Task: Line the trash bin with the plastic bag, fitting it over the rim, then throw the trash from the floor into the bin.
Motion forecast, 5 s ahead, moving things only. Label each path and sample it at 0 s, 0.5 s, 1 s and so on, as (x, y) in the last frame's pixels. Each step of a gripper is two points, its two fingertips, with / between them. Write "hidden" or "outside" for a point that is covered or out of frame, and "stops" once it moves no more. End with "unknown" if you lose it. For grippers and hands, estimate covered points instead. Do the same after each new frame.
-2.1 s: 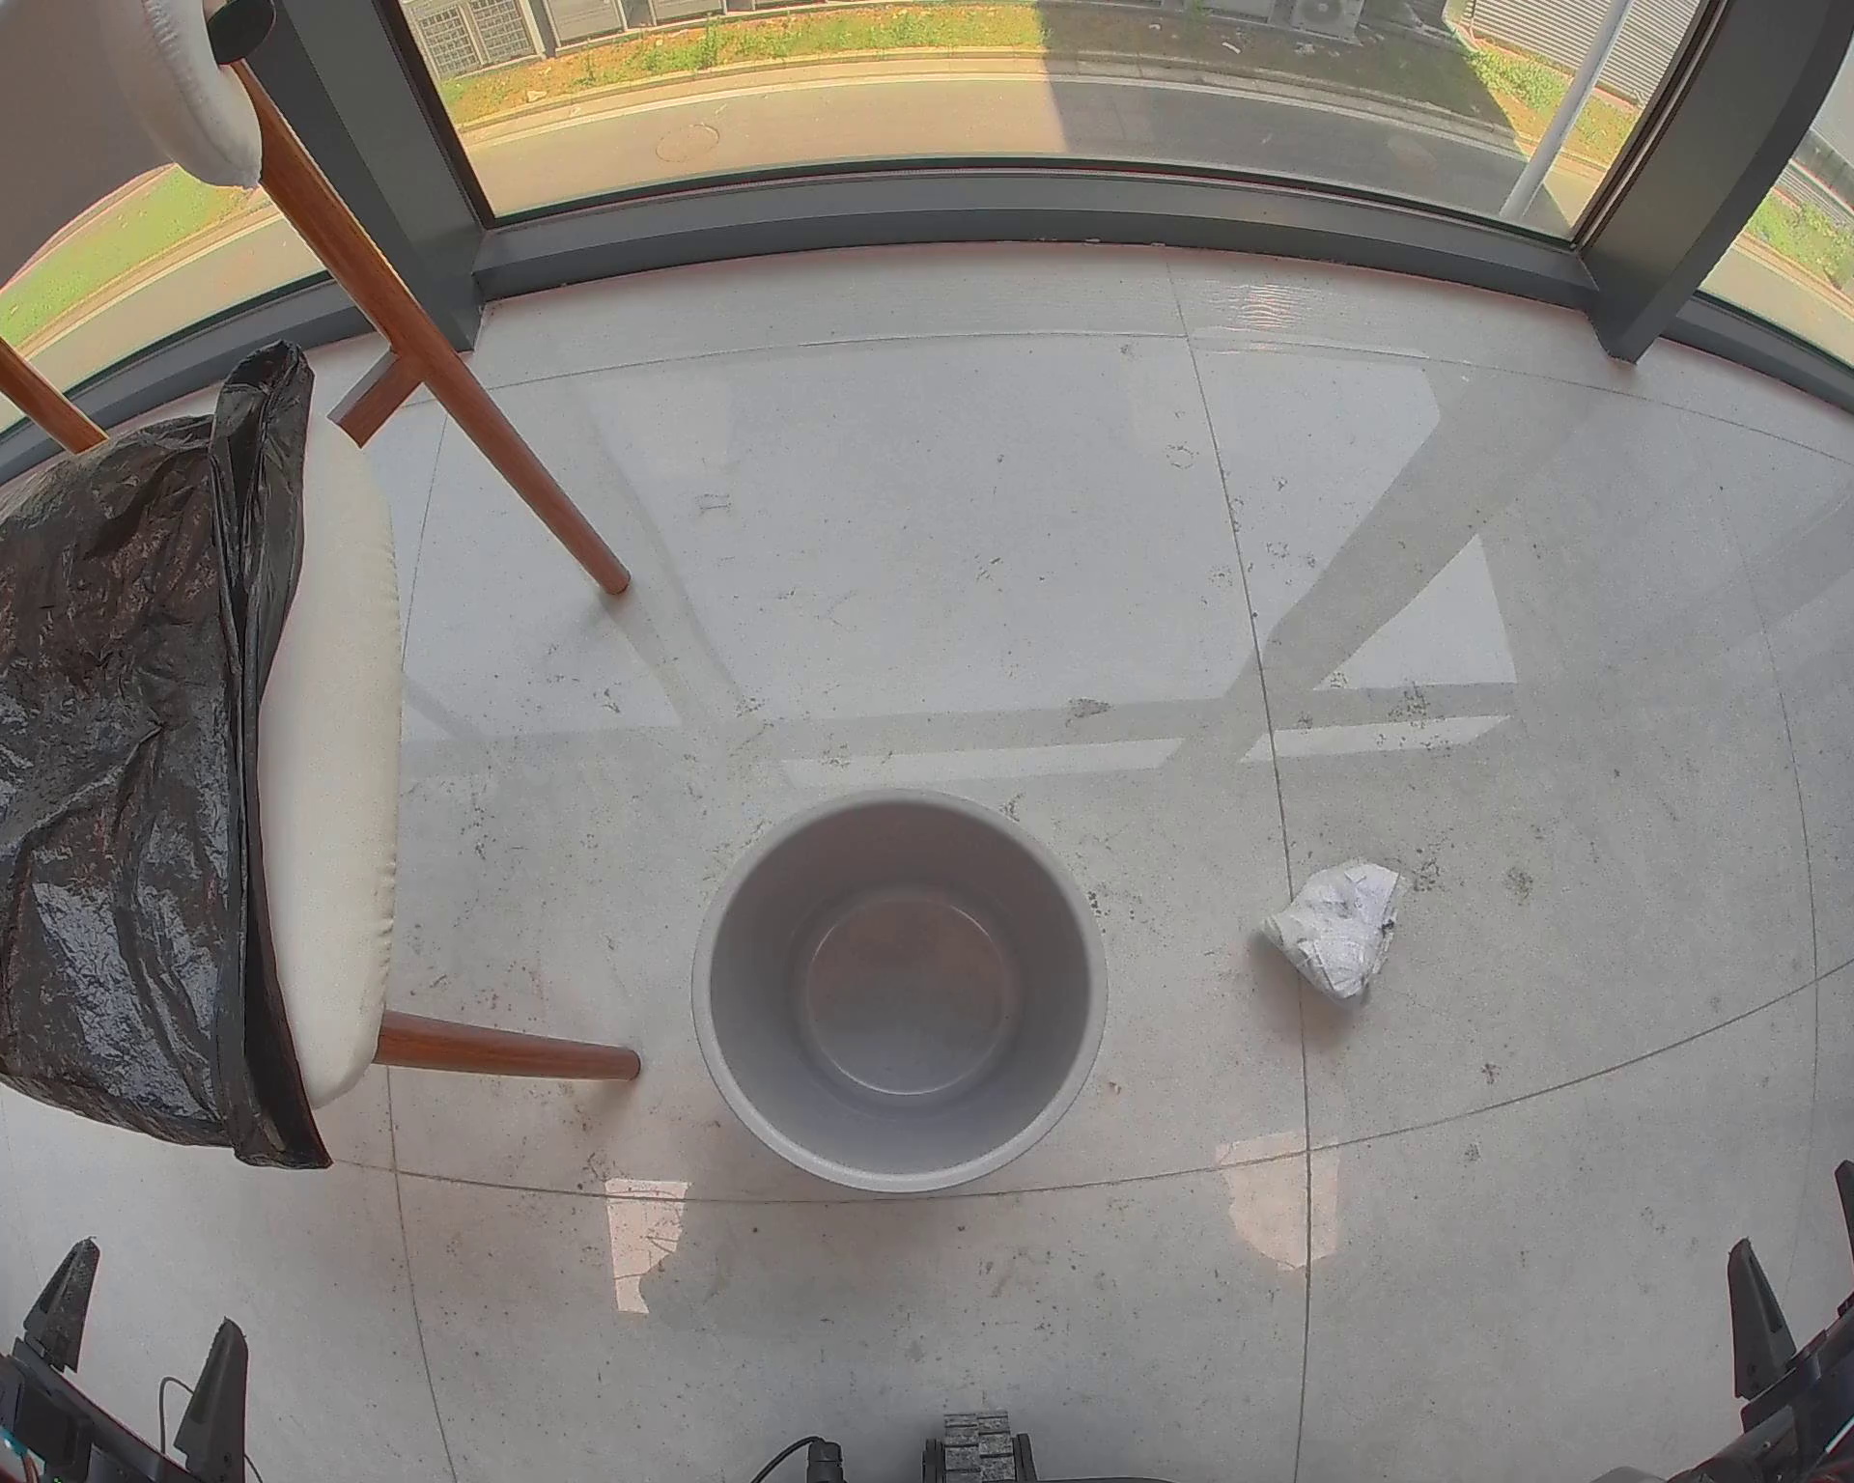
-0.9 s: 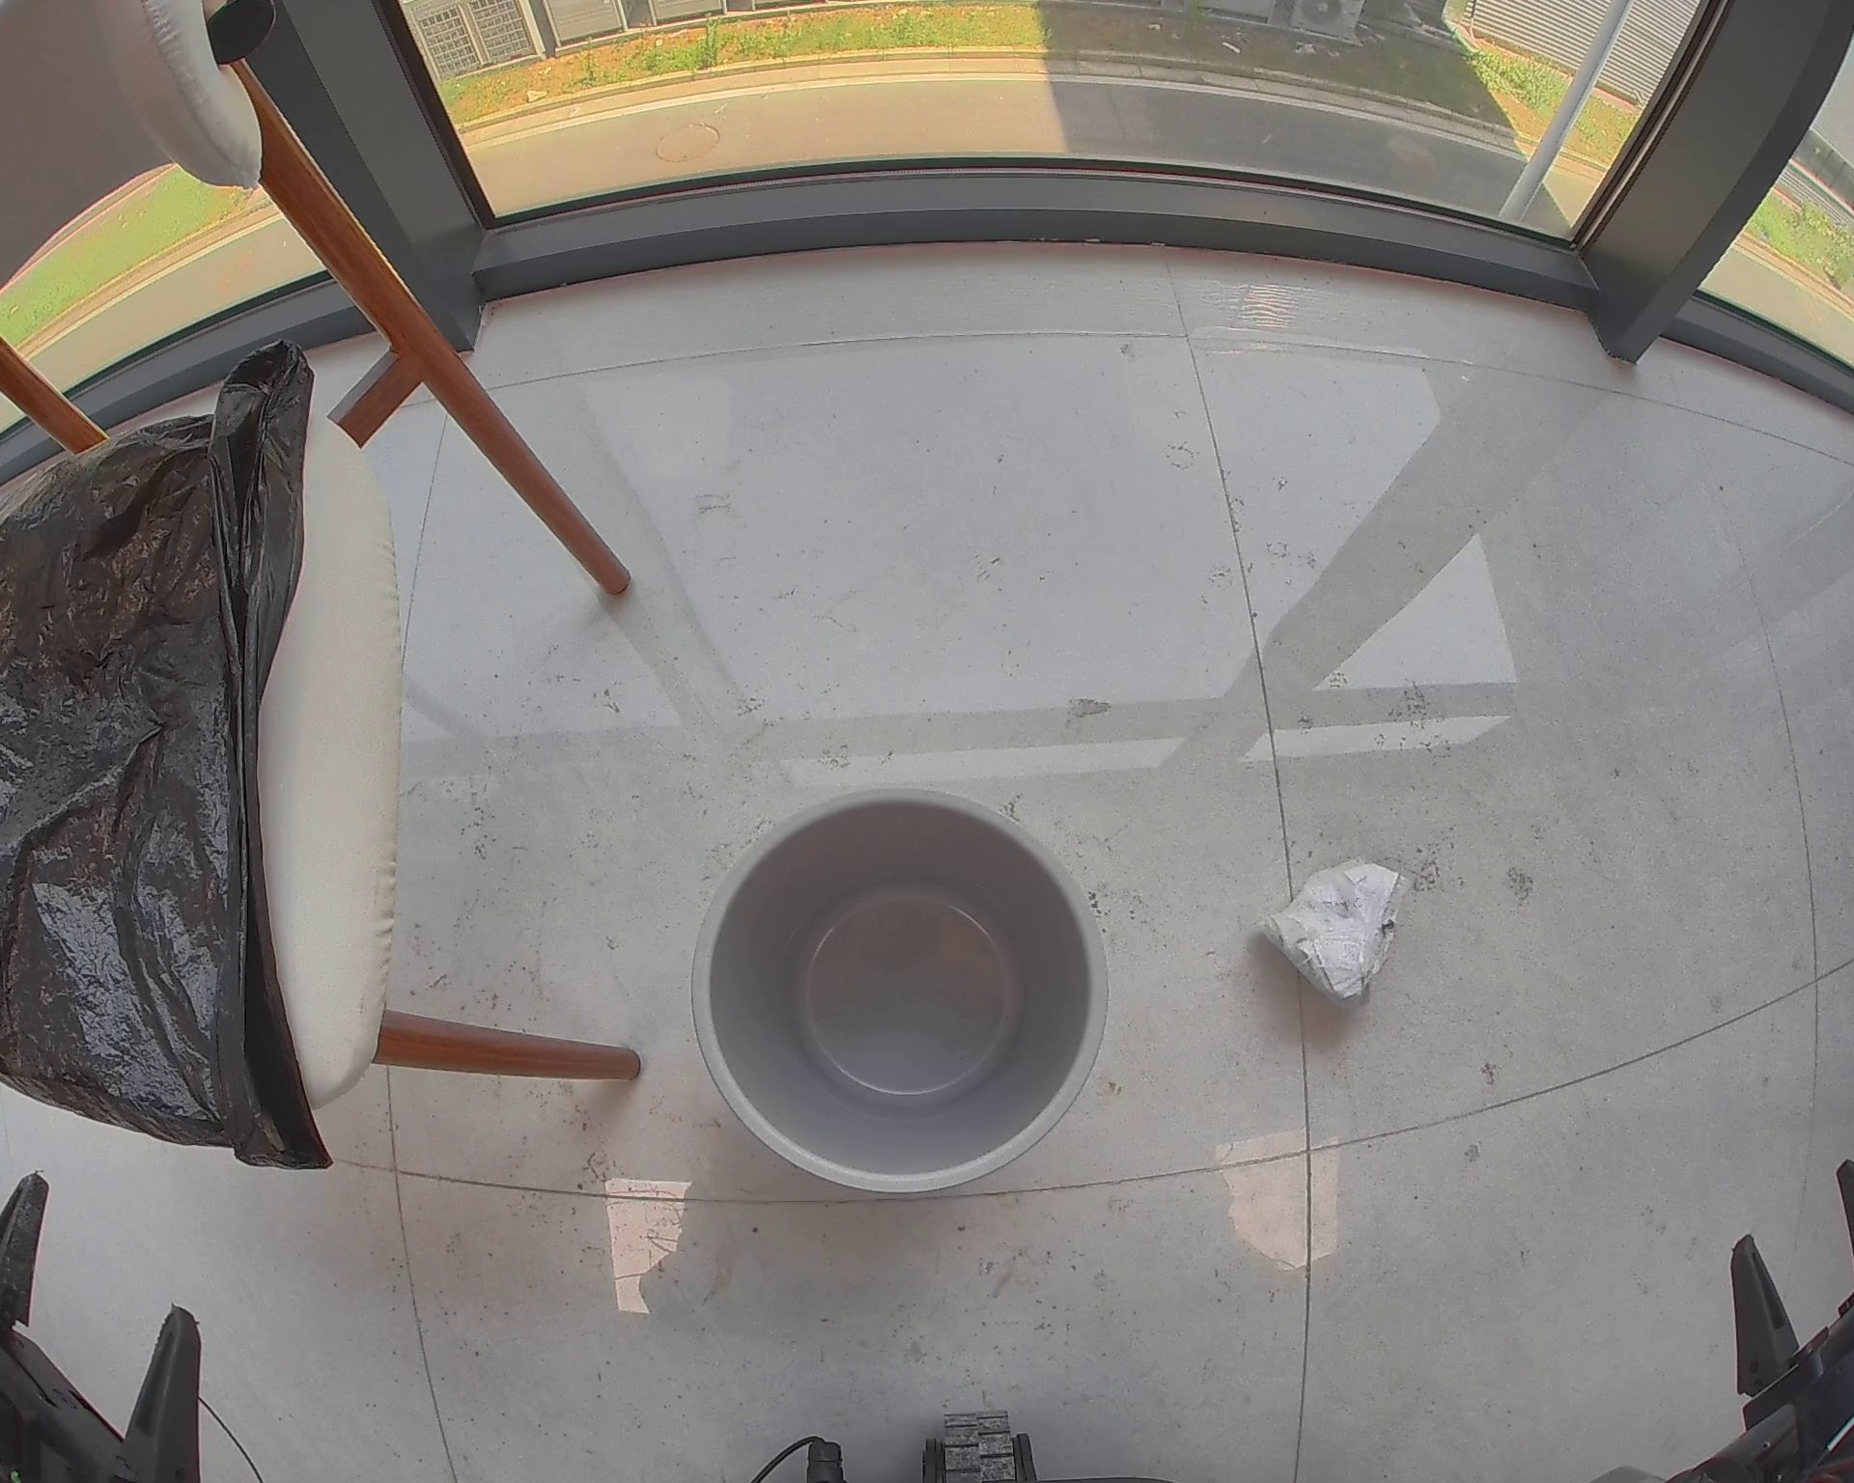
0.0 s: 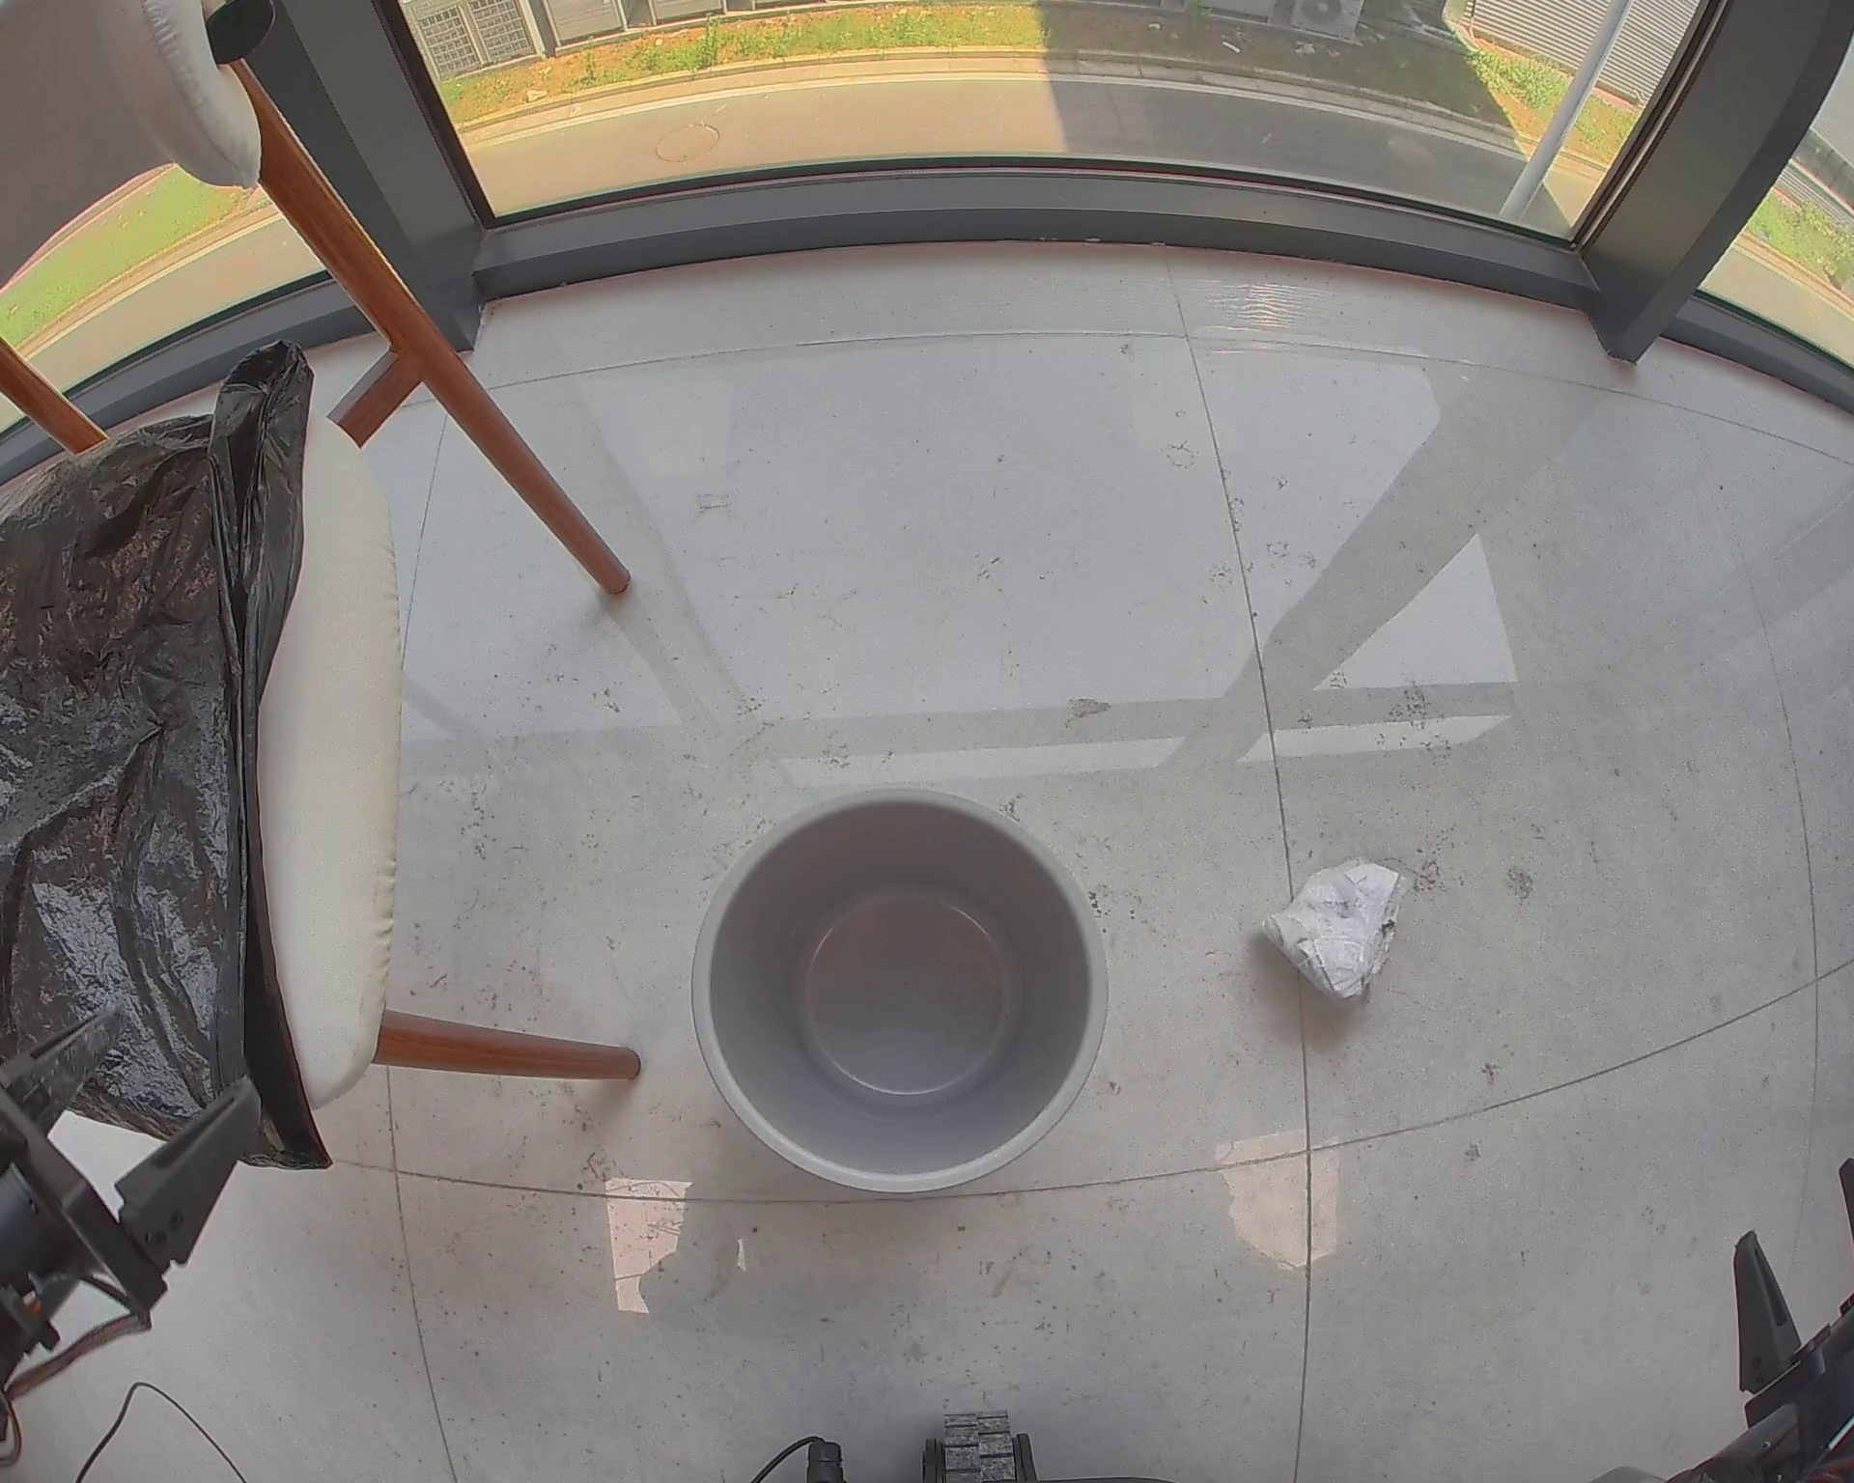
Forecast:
black plastic bag: (139, 776) (139, 776) (139, 776) (145, 773) (151, 770) (161, 765) (185, 751) (228, 733) (336, 703) (517, 684) (710, 761)
robot's left gripper: (118, 1017)/(242, 1085) (153, 843)/(280, 849) (192, 716)/(325, 698) (263, 712)/(281, 710) (284, 692)/(291, 689) (307, 606)/(310, 598) (281, 543)/(279, 533) (285, 485)/(280, 475) (447, 448)/(440, 433) (749, 539)/(746, 523) (886, 837)/(888, 831)

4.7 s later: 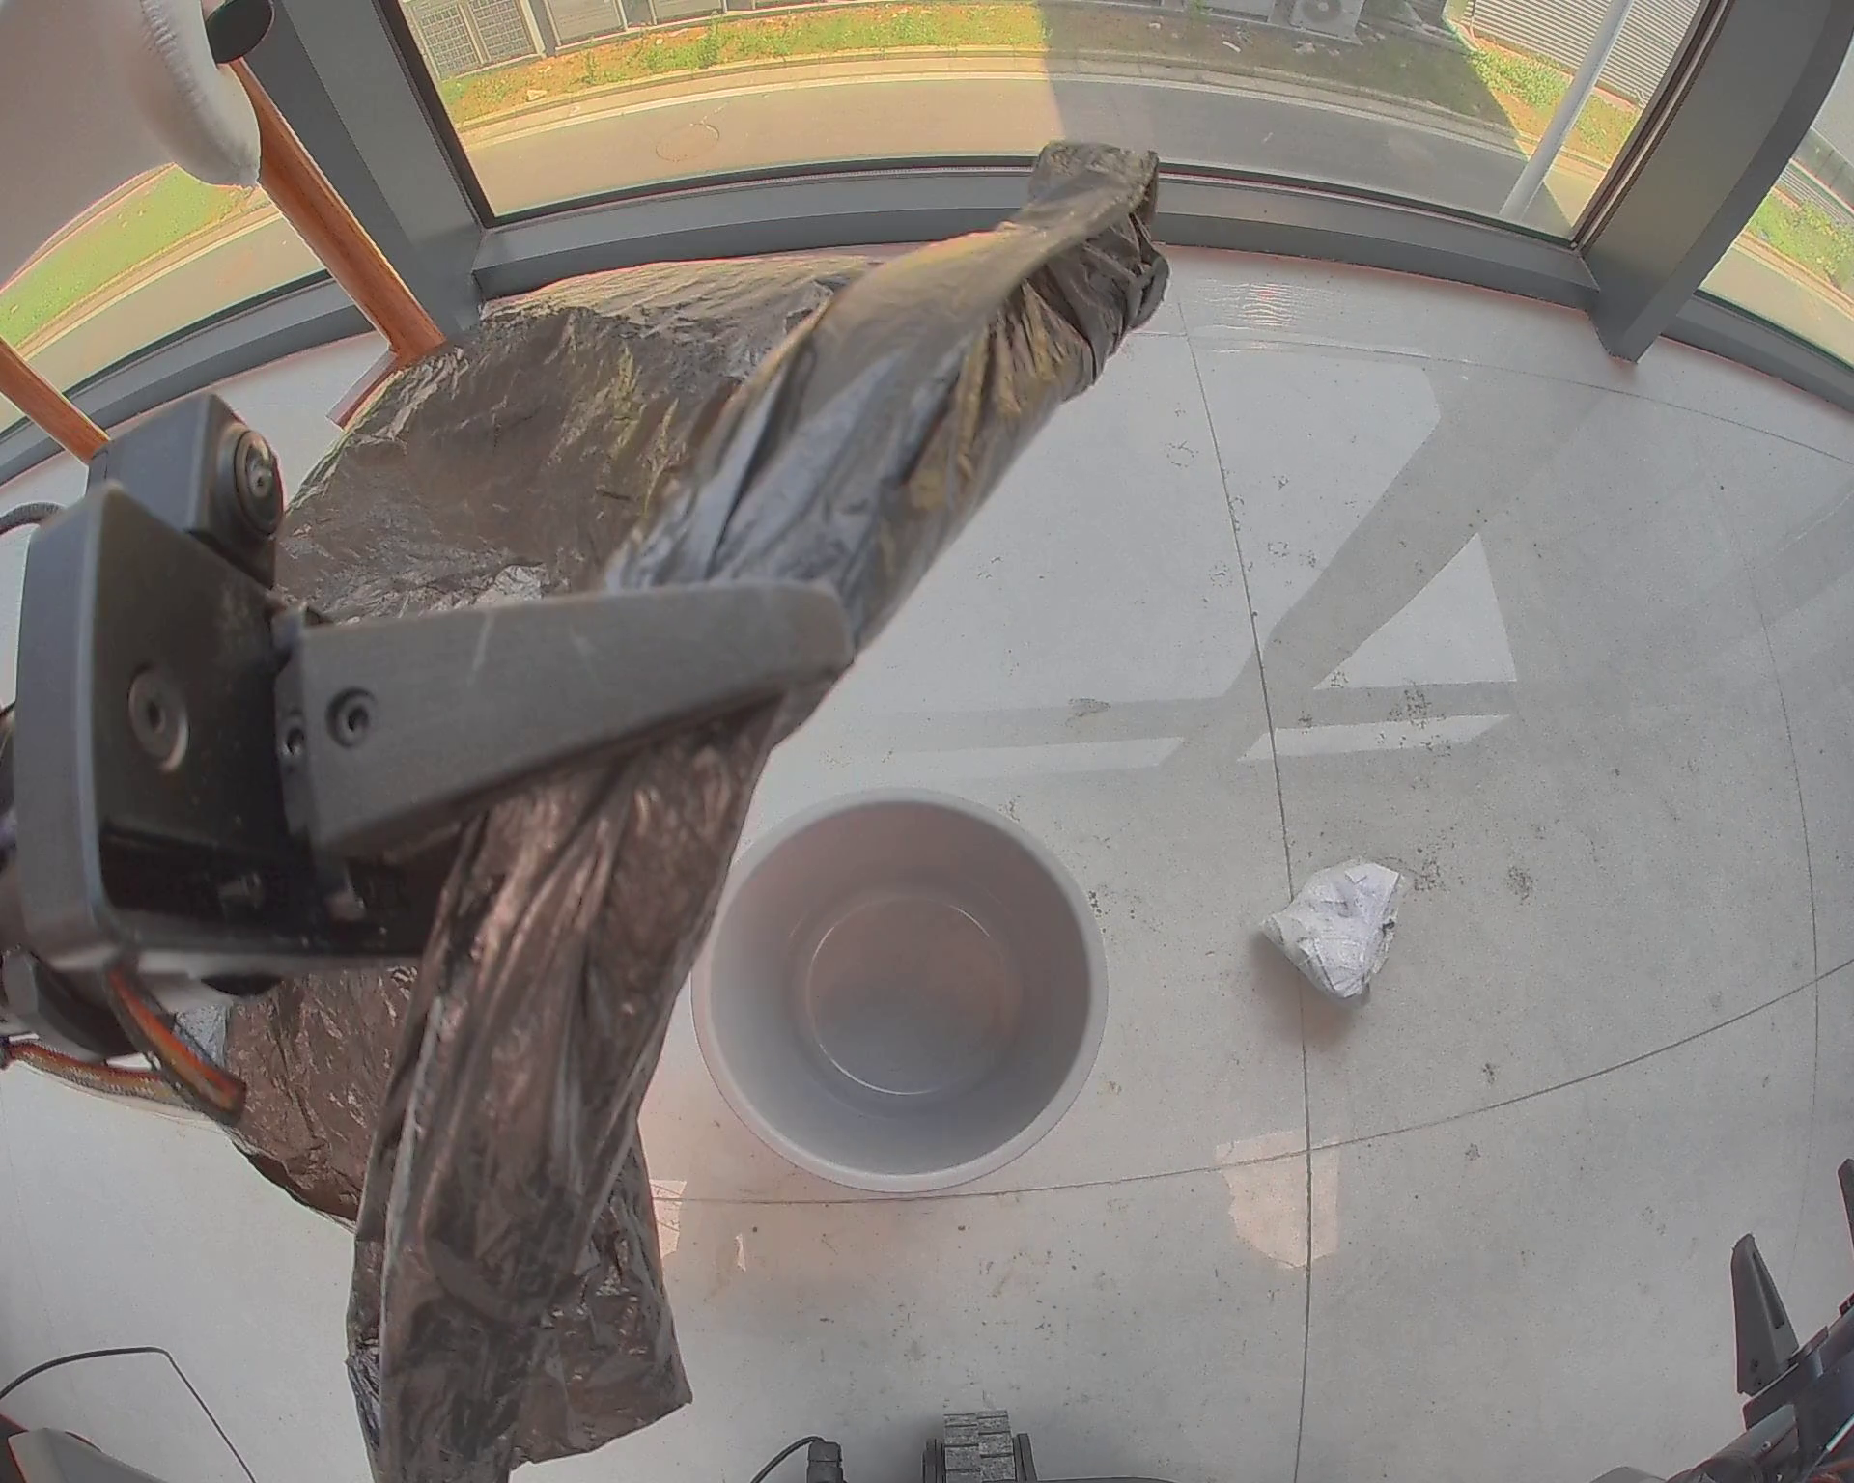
black plastic bag: (594, 695) (788, 805) (1091, 924) (1373, 1025) (1130, 1037) (910, 927) (799, 891) (763, 864) (746, 841) (732, 833) (702, 811)
robot's left gripper: (826, 615)/(825, 601) (979, 1000)/(983, 1001) (1335, 1217)/(1352, 1227) (1452, 1238)/(1469, 1245) (1090, 923)/(1099, 921) (754, 680)/(758, 672) (591, 718)/(593, 715) (515, 700)/(517, 697) (535, 688)/(540, 688) (558, 724)/(565, 728) (538, 626)/(545, 628)
robot's right gripper: (1744, 1245)/(1842, 1175) (1744, 1245)/(1842, 1175) (1743, 1245)/(1842, 1175) (1744, 1245)/(1842, 1175) (1744, 1245)/(1842, 1175) (1744, 1245)/(1842, 1175) (1744, 1245)/(1842, 1175) (1743, 1245)/(1841, 1175) (1751, 1238)/(1851, 1164) (1789, 1087)/(1826, 1057) (1577, 858)/(1630, 902)

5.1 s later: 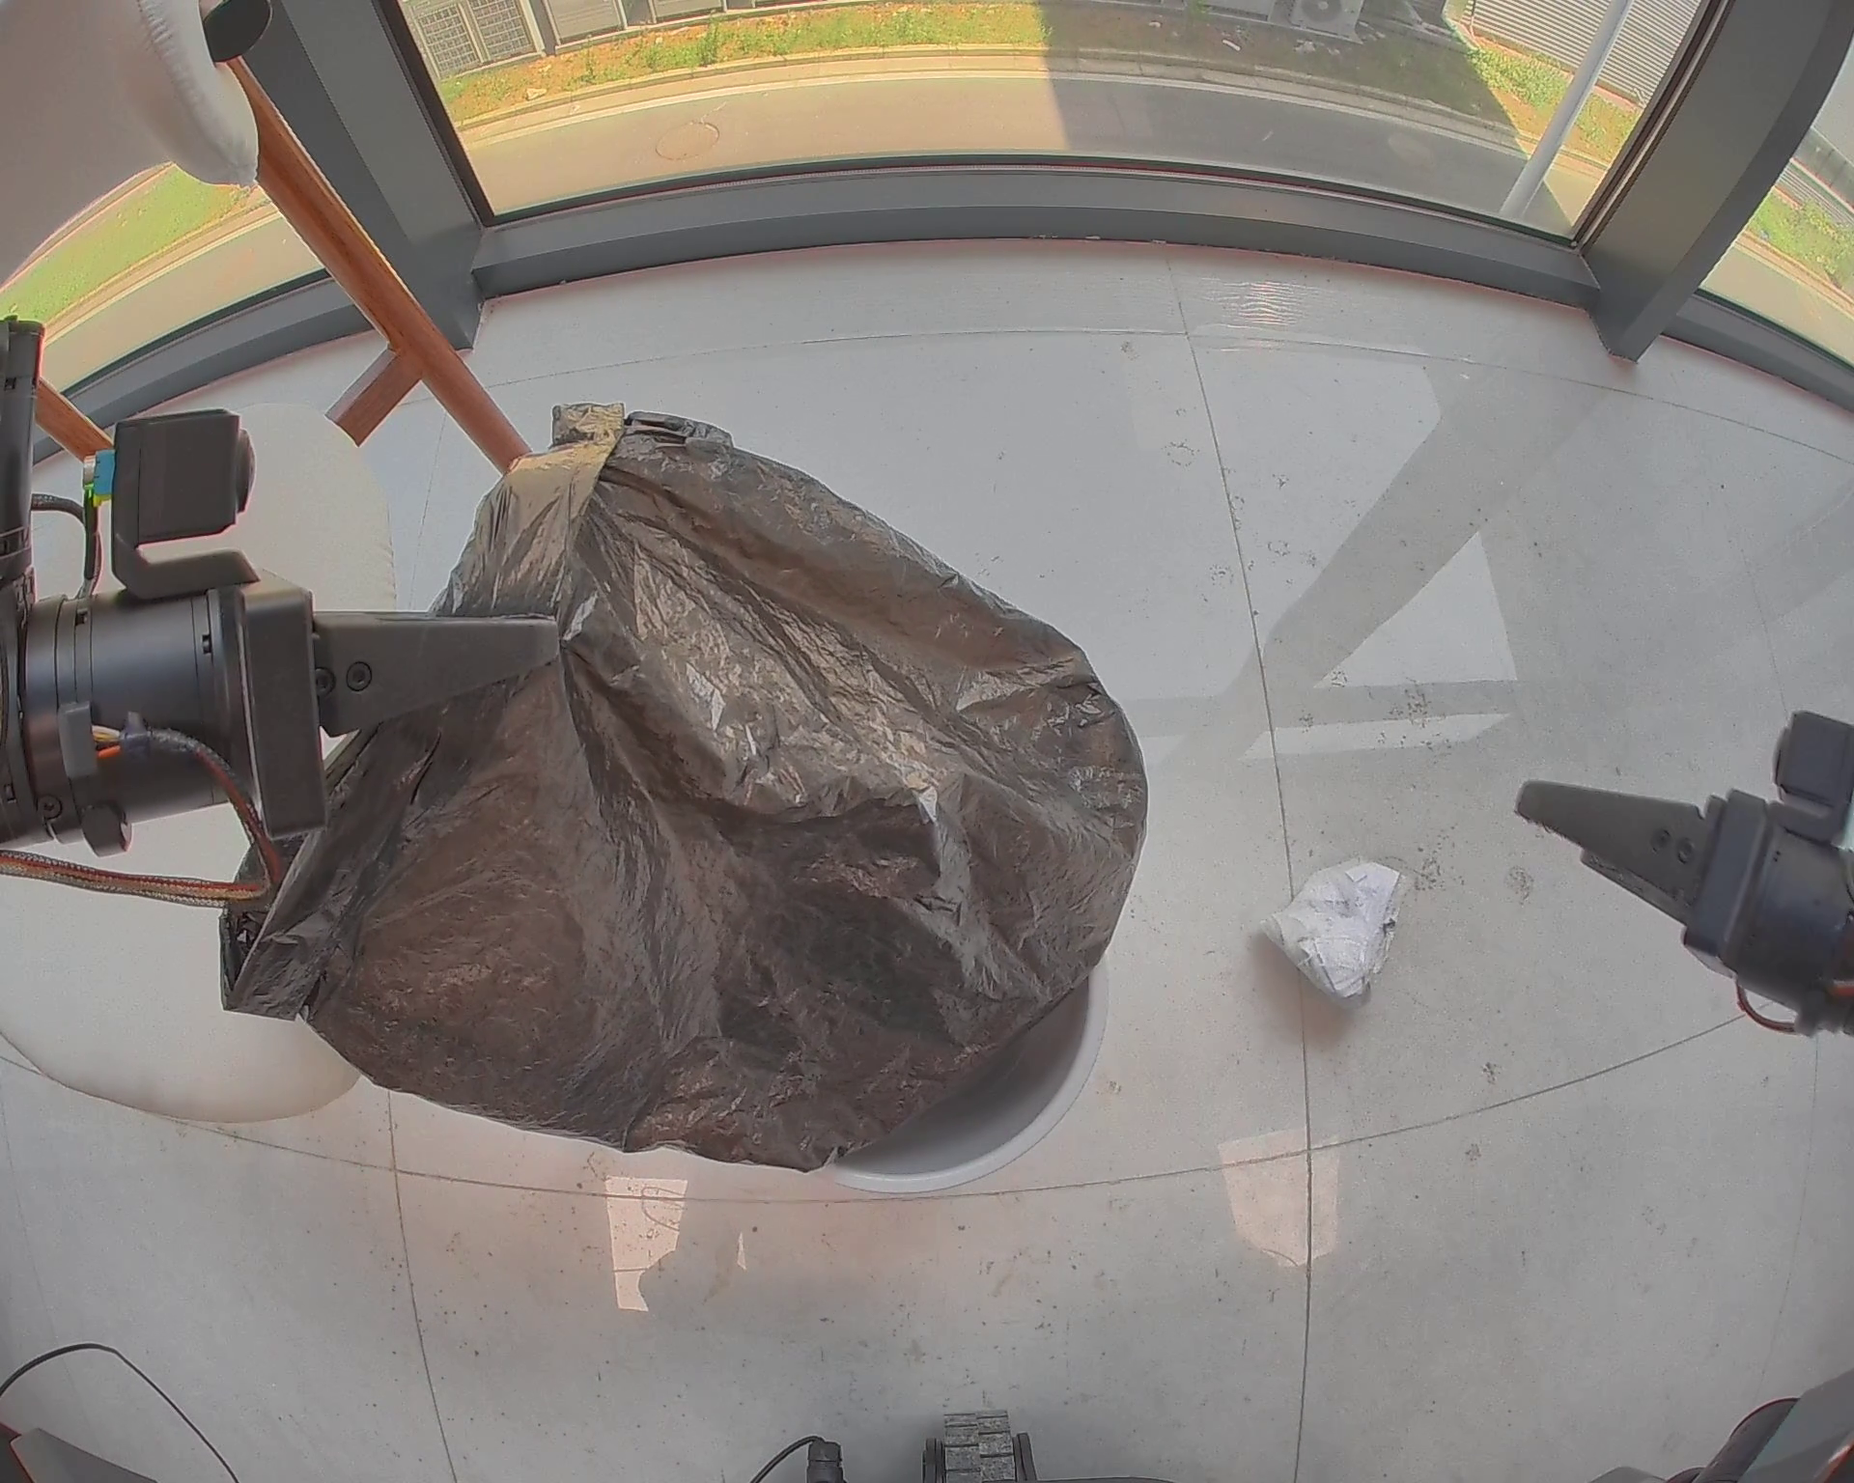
black plastic bag: (695, 805) (707, 805) (713, 811) (692, 827) (671, 843) (652, 875) (633, 912) (662, 916) (722, 897) (782, 878) (791, 839)
robot's left gripper: (537, 632)/(544, 634) (554, 655)/(561, 658) (569, 674)/(577, 677) (549, 657)/(556, 660) (538, 644)/(545, 648) (526, 619)/(533, 622) (558, 617)/(566, 620) (703, 536)/(713, 537) (820, 531)/(831, 533) (845, 497)/(856, 499) (848, 504)/(859, 505)
robot's right gripper: (1523, 810)/(1586, 862) (1349, 743)/(1360, 749) (1215, 684)/(1220, 686) (1070, 630)/(1075, 633) (936, 760)/(941, 763) (767, 906)/(773, 909) (861, 1022)/(867, 1023) (1056, 842)/(1062, 844) (1097, 1054)/(1103, 1054) (911, 1215)/(917, 1213) (715, 1131)/(722, 1130)

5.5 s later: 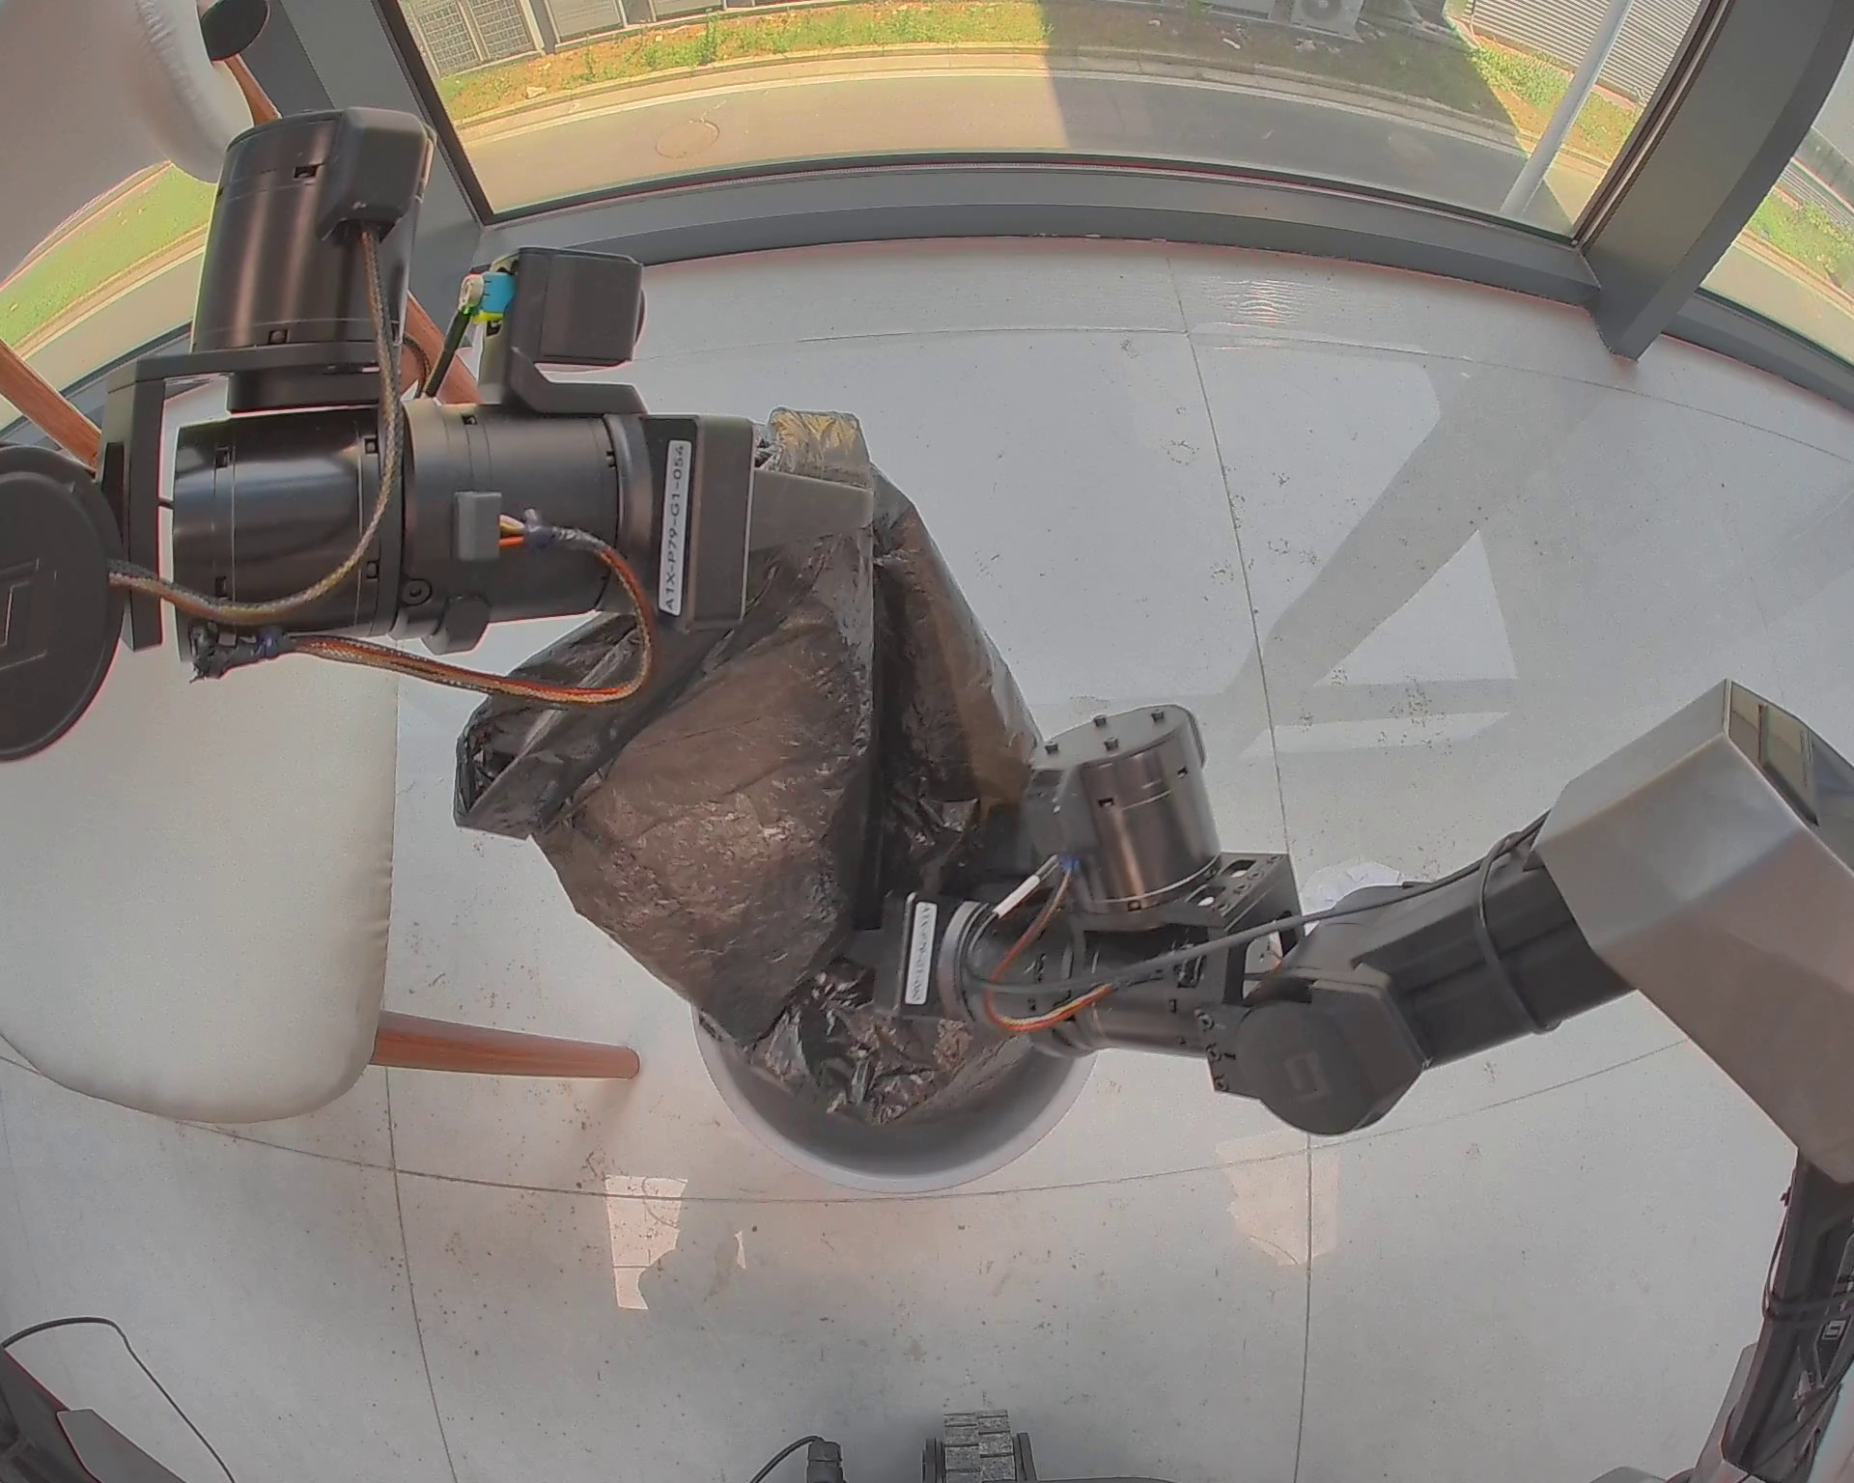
black plastic bag: (788, 794) (802, 819) (813, 850) (842, 893) (892, 935) (915, 964) (935, 984) (958, 994) (979, 1005) (979, 1020) (973, 1023)
robot's left gripper: (848, 502)/(858, 503) (848, 531)/(858, 533) (822, 659)/(833, 662) (812, 748)/(822, 753) (895, 1031)/(905, 1040) (904, 1133)/(911, 1145) (948, 1184)/(955, 1197) (964, 1186)/(971, 1199) (921, 1155)/(928, 1167) (892, 1122)/(900, 1133) (887, 1121)/(895, 1133)
robot's right gripper: (851, 955)/(857, 956) (887, 968)/(892, 969) (775, 1056)/(781, 1056) (1165, 985)/(1170, 984) (1287, 840)/(1291, 841) (1165, 788)/(1177, 790) (976, 889)/(1144, 872) (977, 1043)/(1148, 989) (1058, 1053)/(1218, 1006) (1091, 1040)/(1246, 1003) (1069, 988)/(1217, 966)

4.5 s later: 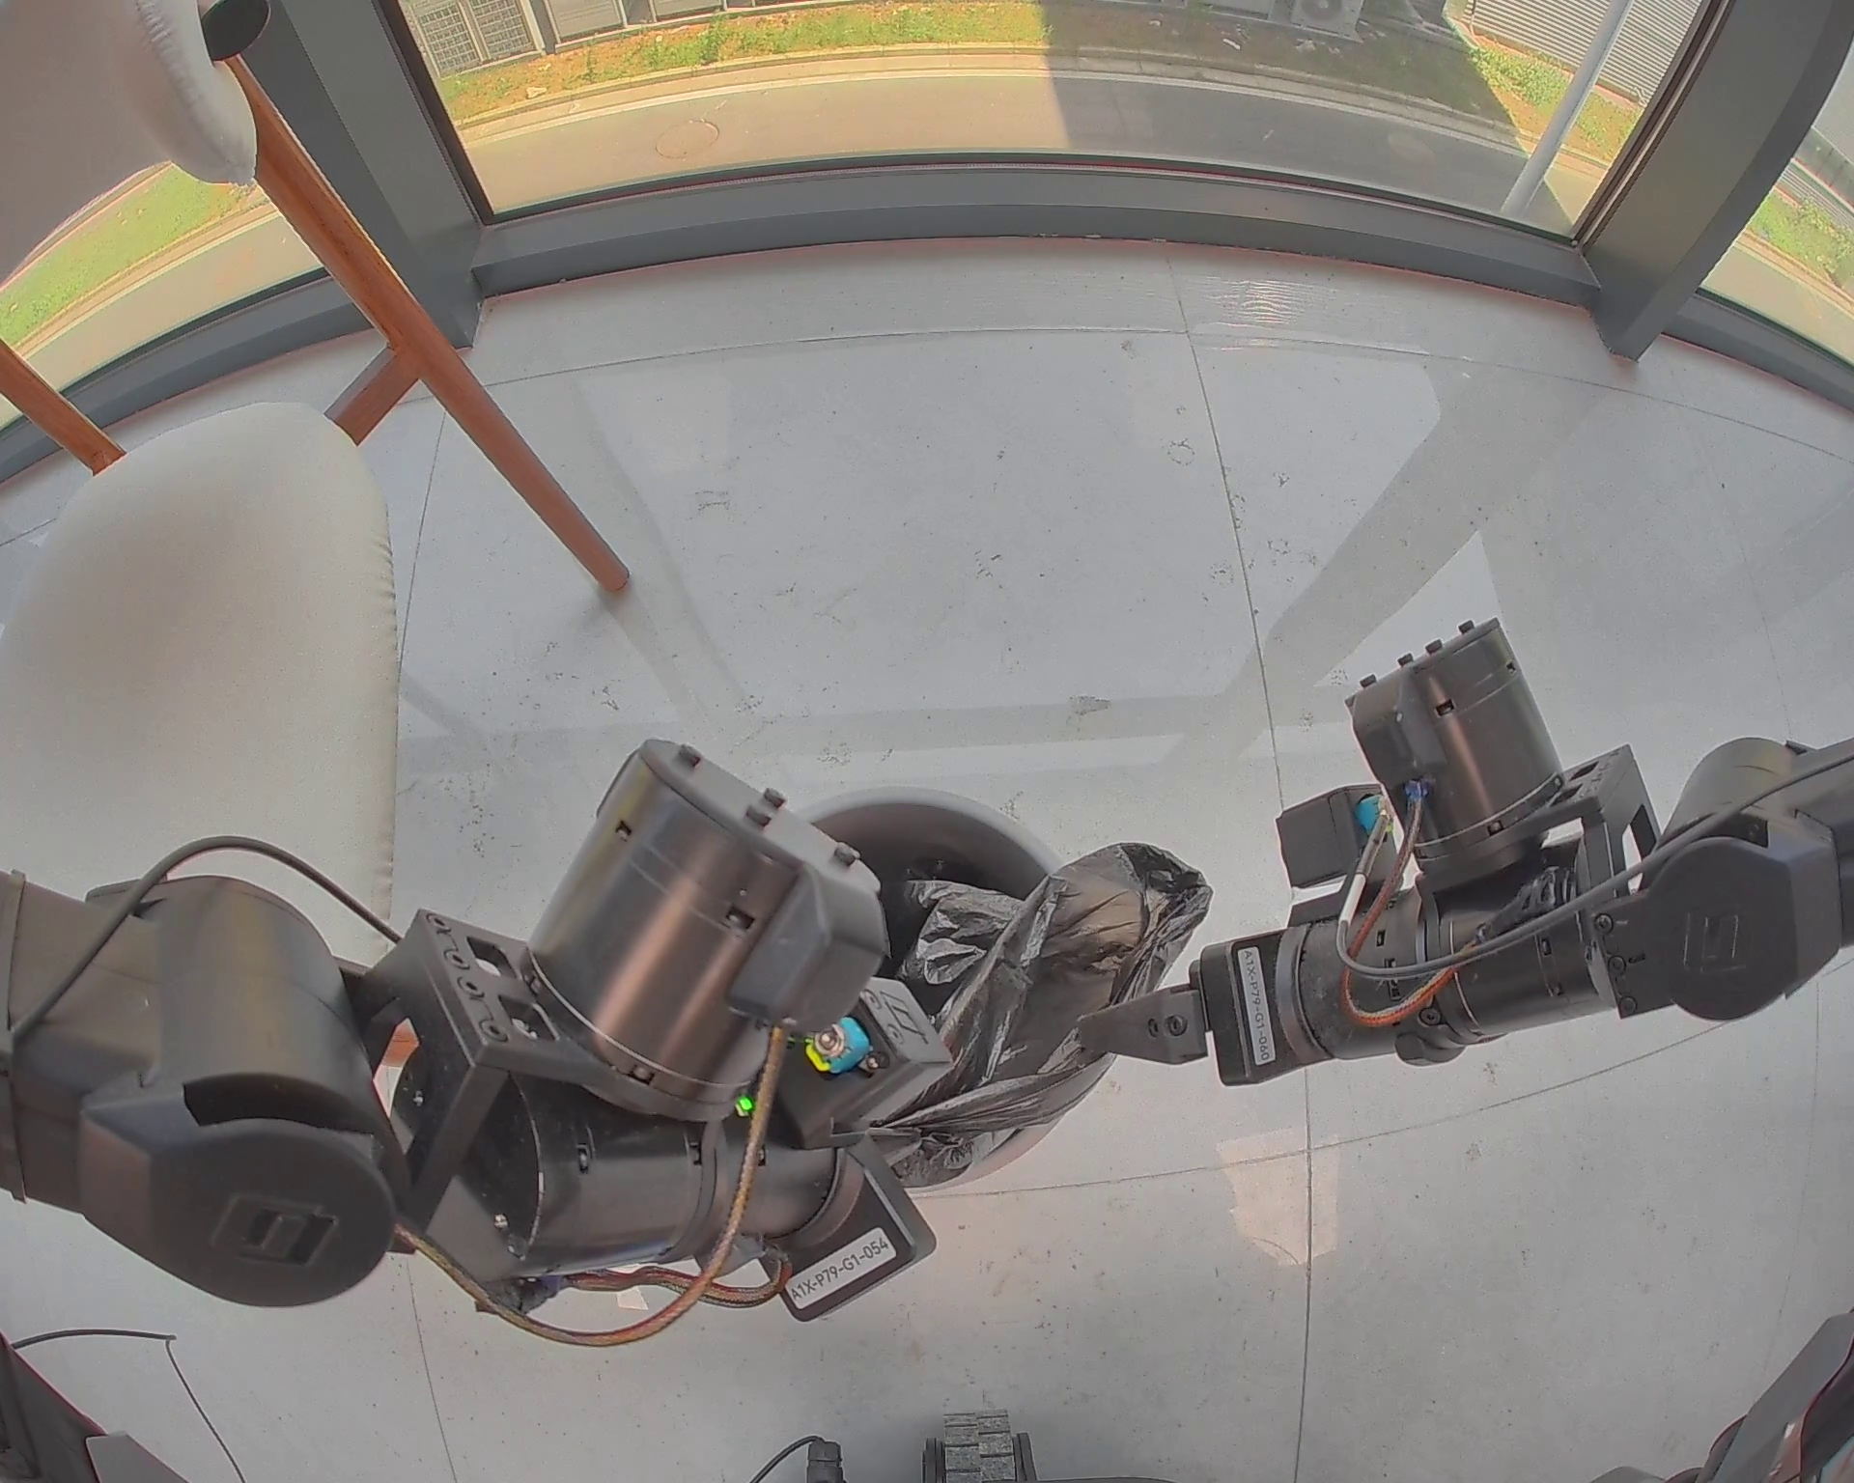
black plastic bag: (979, 1020) (973, 1023) (962, 1023) (944, 1007) (927, 991) (930, 1012) (932, 1033) (933, 1036) (933, 1029) (927, 1004) (900, 929)
robot's left gripper: (892, 1122)/(900, 1133) (887, 1121)/(895, 1133) (876, 1112)/(884, 1123) (853, 1113)/(862, 1122) (833, 1102)/(844, 1111) (771, 1022)/(952, 1151) (800, 1005)/(968, 1117) (758, 971)/(912, 1064) (777, 1024)/(855, 1073) (820, 1001)/(827, 1004) (813, 728)/(821, 731)
robot's right gripper: (1091, 1040)/(1246, 1003) (1069, 988)/(1217, 966) (1106, 959)/(1153, 954) (1080, 964)/(1088, 963) (1111, 898)/(1118, 898) (1128, 953)/(1135, 953) (1113, 955)/(1120, 953) (1116, 951)/(1123, 950) (1118, 945)/(1125, 944) (1126, 933)/(1133, 932) (1145, 881)/(1152, 881)

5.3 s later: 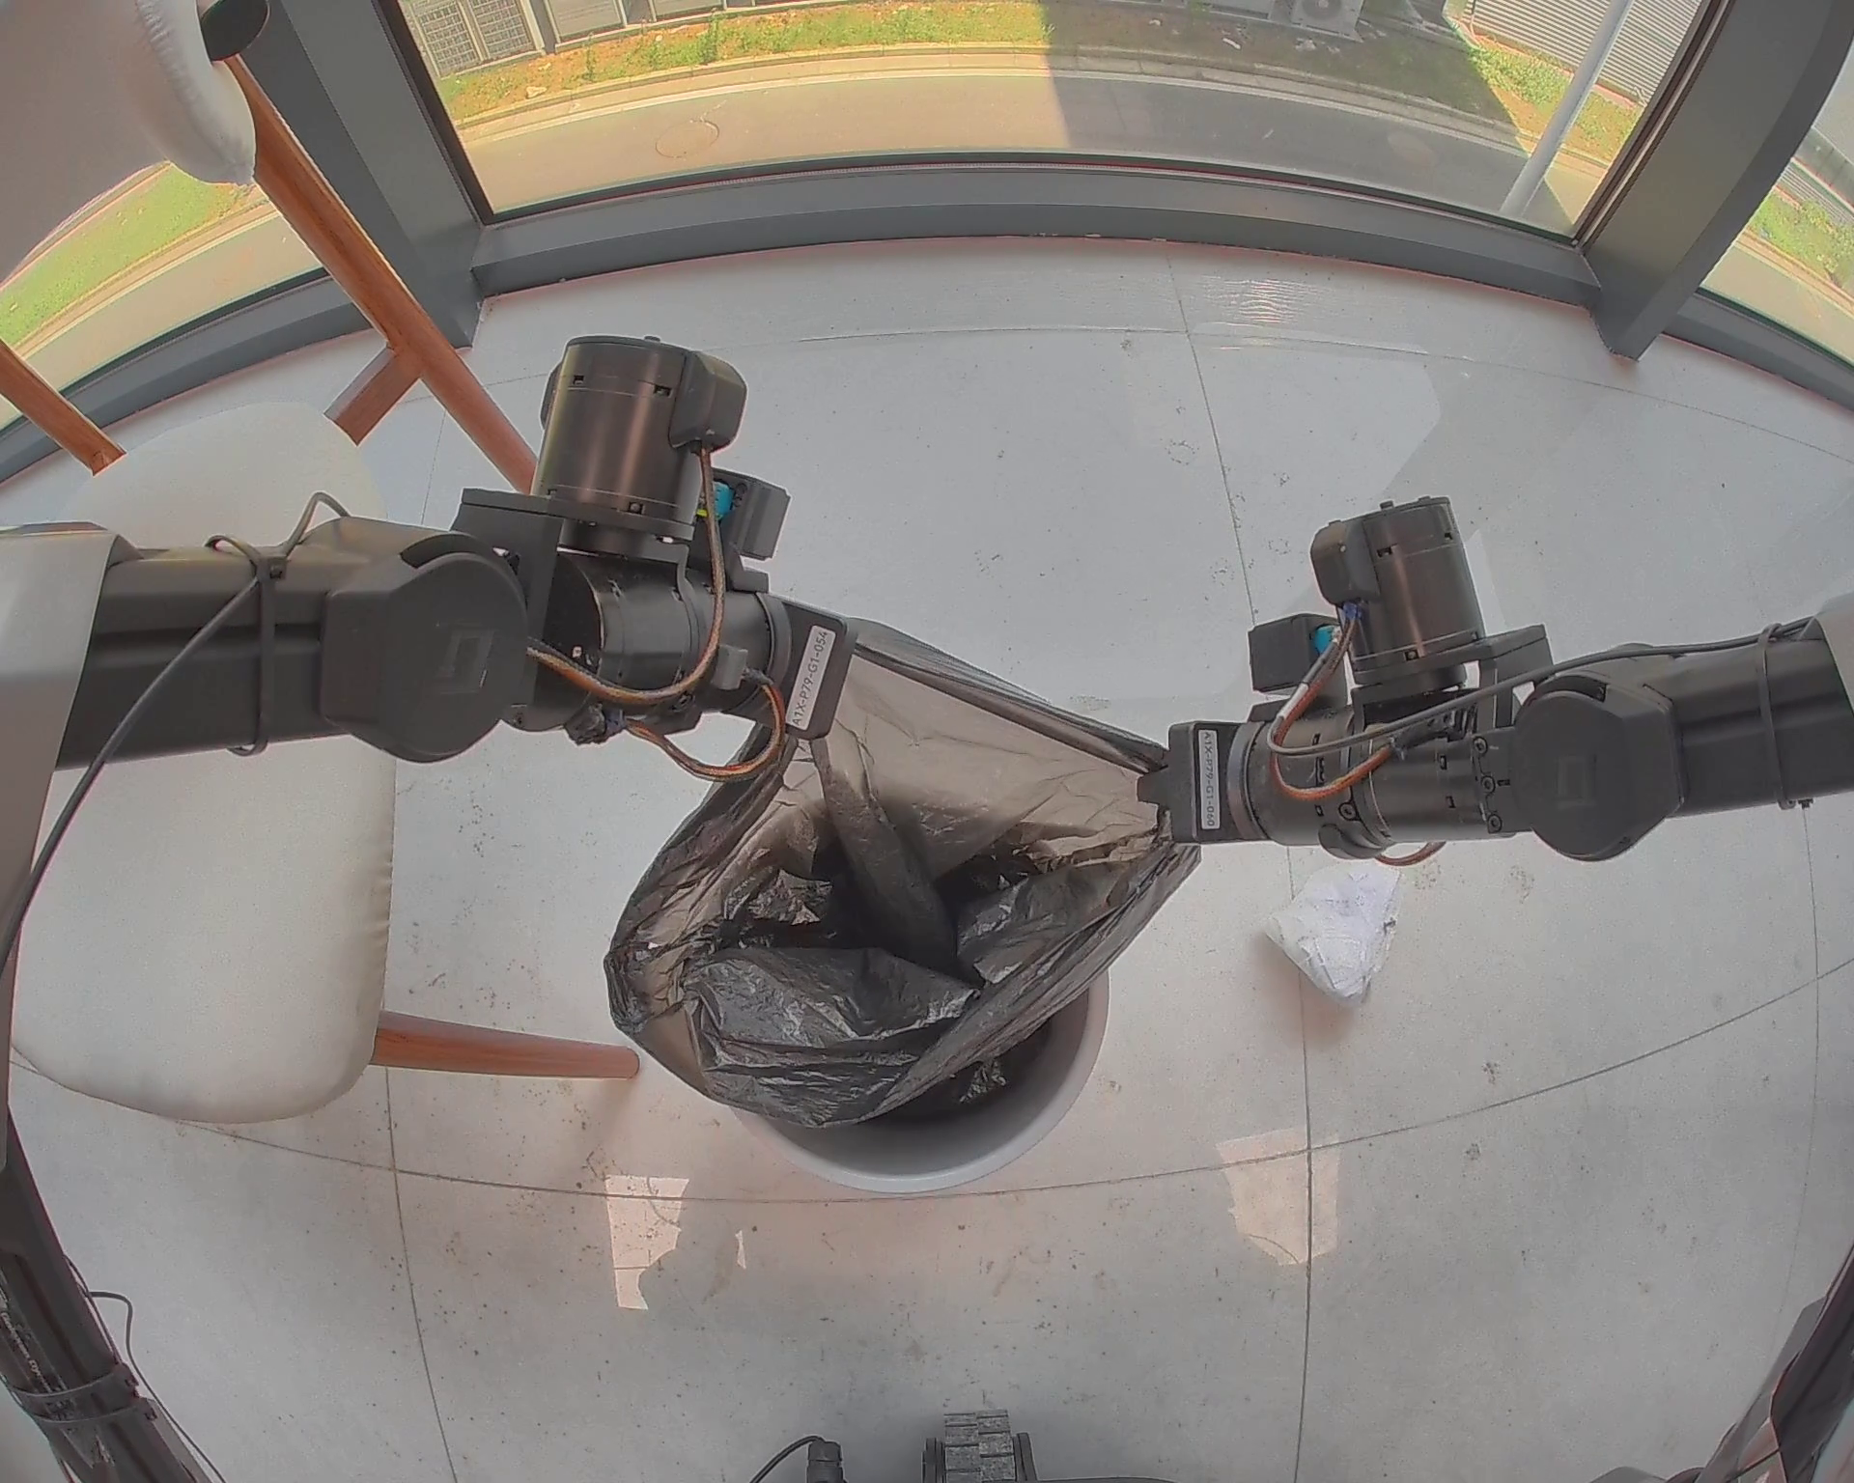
black plastic bag: (884, 883) (900, 896) (913, 905) (914, 899) (916, 892) (922, 915) (926, 944) (926, 989) stops
robot's left gripper: (796, 643)/(804, 646) (742, 651)/(877, 698) (760, 872)/(914, 974) (829, 989)/(946, 1147) (870, 1024)/(967, 1174) (931, 1077)/(949, 1103) (956, 1190)/(960, 1197) (969, 1256)/(972, 1263) (986, 1289)/(989, 1296) (955, 1233)/(1028, 1379) (988, 1031)/(1128, 1176)
robot's right gripper: (1144, 799)/(1150, 799) (1153, 798)/(1160, 798) (1160, 812)/(1167, 812) (1147, 795)/(1153, 796) (1139, 783)/(1145, 783) (1137, 792)/(1143, 792) (1162, 863)/(1169, 863) (1156, 917)/(1189, 913) (1196, 936)/(1323, 921) (1301, 896)/(1419, 898) (1389, 925)/(1493, 942)

